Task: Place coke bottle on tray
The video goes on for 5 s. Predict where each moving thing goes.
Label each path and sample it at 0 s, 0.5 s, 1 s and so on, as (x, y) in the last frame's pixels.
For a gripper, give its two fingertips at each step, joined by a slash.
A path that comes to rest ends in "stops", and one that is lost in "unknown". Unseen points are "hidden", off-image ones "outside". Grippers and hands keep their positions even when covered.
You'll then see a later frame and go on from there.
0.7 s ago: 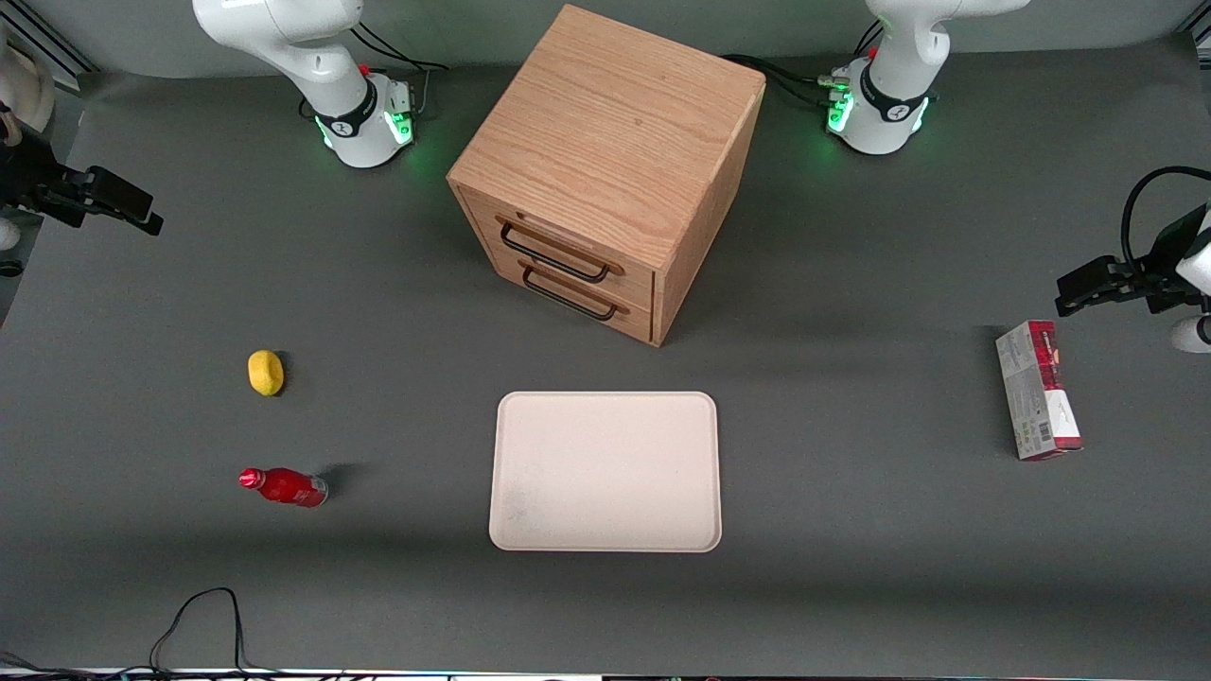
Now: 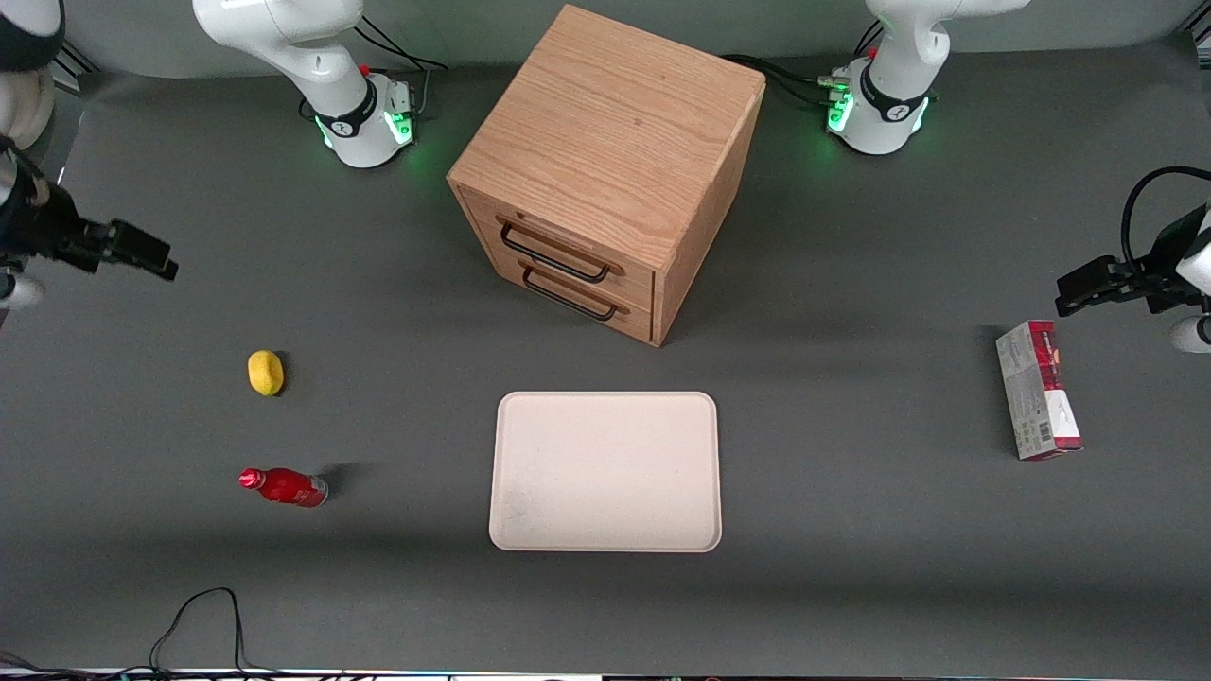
red coke bottle: (288, 486) (288, 486) (288, 486) (288, 486) (289, 486) (304, 484) (358, 474) (412, 464) (463, 461) (498, 487) (514, 502)
gripper: (102, 269)/(173, 276) (121, 401)/(190, 405) (187, 477)/(248, 477) (232, 487)/(287, 485) (245, 482)/(289, 480) (255, 485)/(273, 484) (179, 449)/(201, 450) (313, 423)/(335, 428) (443, 445)/(464, 452) (496, 483)/(515, 487) (486, 488)/(518, 494)

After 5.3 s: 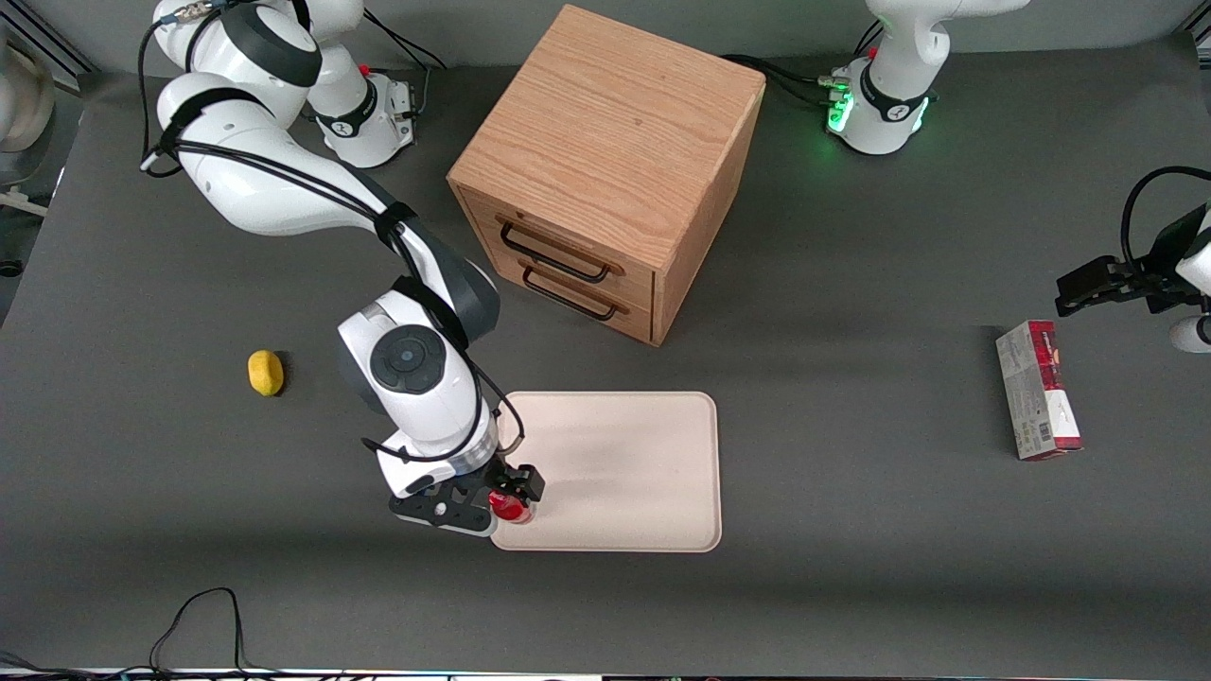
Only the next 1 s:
gripper: (472, 491)/(526, 502) (366, 436)/(432, 446) (191, 336)/(260, 342)

